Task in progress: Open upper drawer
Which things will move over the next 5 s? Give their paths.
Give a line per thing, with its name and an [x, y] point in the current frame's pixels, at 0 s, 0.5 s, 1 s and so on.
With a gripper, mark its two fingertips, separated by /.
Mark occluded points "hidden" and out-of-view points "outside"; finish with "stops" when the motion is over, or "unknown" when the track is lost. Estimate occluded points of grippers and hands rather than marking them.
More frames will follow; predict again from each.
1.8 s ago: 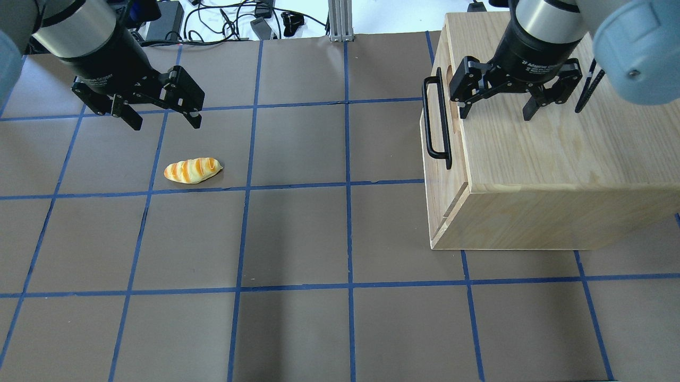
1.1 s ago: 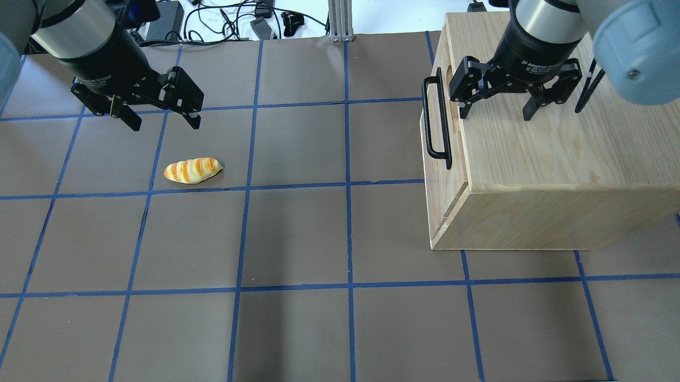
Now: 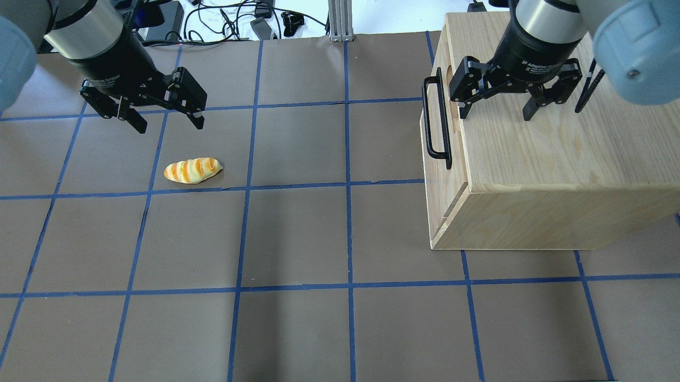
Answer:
robot's left gripper: [148, 129]/[201, 125] [178, 119]/[227, 114] [243, 101]/[289, 94] [305, 107]/[351, 98] [342, 116]/[388, 101] [370, 123]/[415, 105] [384, 127]/[430, 109] [387, 132]/[432, 114] [387, 135]/[431, 117] [384, 136]/[428, 119] [381, 136]/[425, 120]

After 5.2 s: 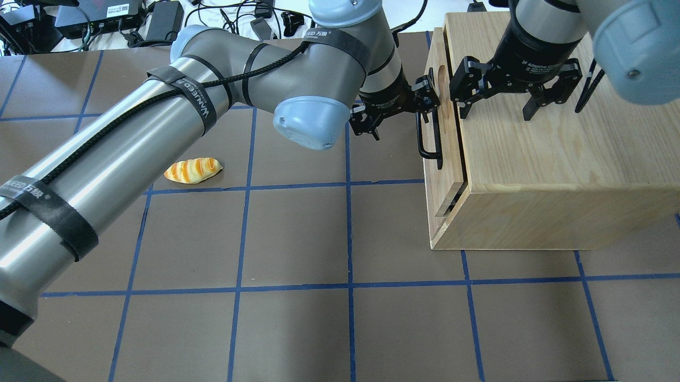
wooden drawer with black handle: [522, 120] [519, 120] [513, 120] [501, 121] [484, 121] [466, 121] [449, 122] [443, 122] [436, 122] stops
robot's left gripper: [379, 136]/[423, 120] [377, 135]/[421, 119] [371, 136]/[415, 121] [360, 135]/[404, 121] [344, 129]/[388, 114] [326, 122]/[368, 106] [312, 119]/[354, 103] [306, 120]/[348, 105] [299, 117]/[341, 102] [295, 116]/[337, 101] [291, 114]/[335, 99]

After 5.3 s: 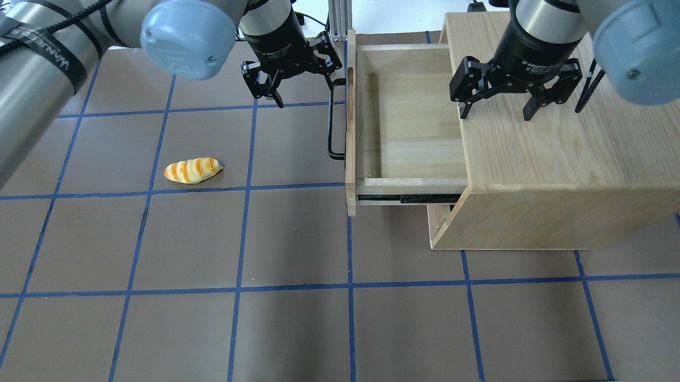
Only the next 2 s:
robot's left gripper: [283, 104]/[329, 87] [231, 70]/[280, 55] [145, 69]/[197, 69] [117, 97]/[173, 101] [125, 105]/[181, 108]

